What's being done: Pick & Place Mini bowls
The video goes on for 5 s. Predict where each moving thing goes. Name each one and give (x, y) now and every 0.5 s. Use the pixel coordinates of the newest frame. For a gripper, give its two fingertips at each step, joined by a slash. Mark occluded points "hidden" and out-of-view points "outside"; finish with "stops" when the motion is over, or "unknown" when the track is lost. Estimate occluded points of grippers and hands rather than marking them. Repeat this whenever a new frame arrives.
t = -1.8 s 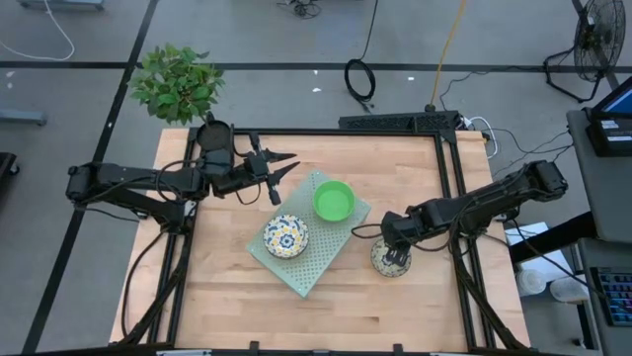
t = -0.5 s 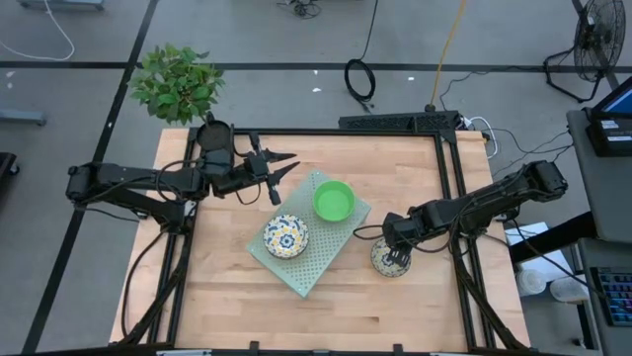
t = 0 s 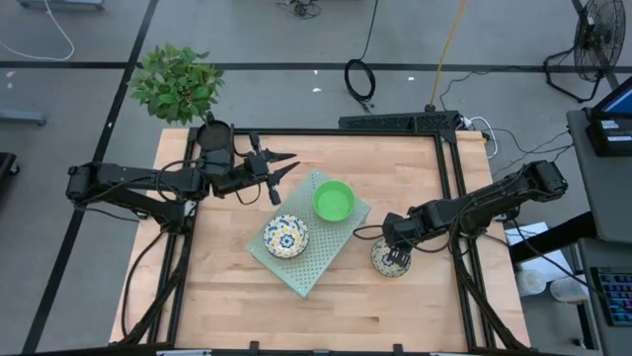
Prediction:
yellow bowl with patterned interior: (391, 257) (390, 258) (378, 245) (366, 232) (354, 219) (350, 172) (349, 160) (344, 161) (340, 158) stops
robot's left gripper: (297, 154)/(300, 160) (297, 154)/(300, 160) (297, 154)/(300, 160) (297, 154)/(300, 160) (312, 173)/(312, 181) (323, 169)/(325, 176) (321, 164)/(327, 182) (317, 160)/(326, 178) (317, 161)/(321, 169) (316, 160)/(316, 160) (315, 160)/(318, 166)
robot's right gripper: (396, 244)/(398, 241) (397, 243)/(397, 242) (394, 241)/(394, 241) (382, 242)/(382, 242) (365, 203)/(365, 202) (371, 160)/(371, 160) (372, 150)/(372, 150) (363, 154)/(363, 154) (356, 158)/(356, 158) stops

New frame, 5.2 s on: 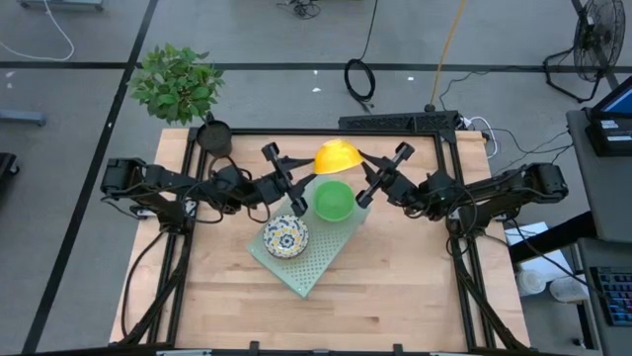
yellow bowl with patterned interior: (338, 157) (331, 163) (320, 164) (316, 172) (286, 202) (284, 223) (285, 231) (287, 234) stops
robot's left gripper: (314, 158)/(319, 168) (314, 152)/(321, 166) (313, 149)/(314, 151) (313, 151)/(314, 153) (295, 170)/(295, 172) (299, 210)/(298, 212) (296, 217)/(295, 218) (299, 214)/(298, 217) (291, 217)/(289, 222) (283, 205)/(280, 211) (257, 202)/(255, 209)
robot's right gripper: (351, 162)/(351, 162) (349, 167)/(349, 166) (341, 181)/(341, 181) (354, 179)/(354, 177) (357, 177)/(358, 176) (356, 177)/(357, 176) (356, 177)/(357, 176) (356, 177)/(357, 176) (356, 177)/(357, 176) (359, 180)/(360, 179) (382, 215)/(382, 213)

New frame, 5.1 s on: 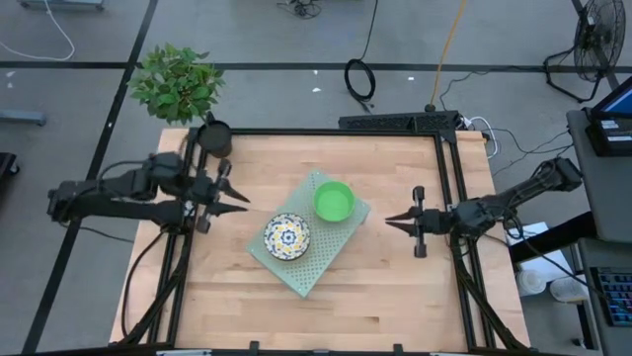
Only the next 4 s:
robot's left gripper: (252, 201)/(249, 208) (239, 208)/(237, 215) (249, 217)/(247, 223) stops
robot's right gripper: (386, 220)/(386, 218) (396, 222)/(395, 221) (395, 229)/(395, 227) stops

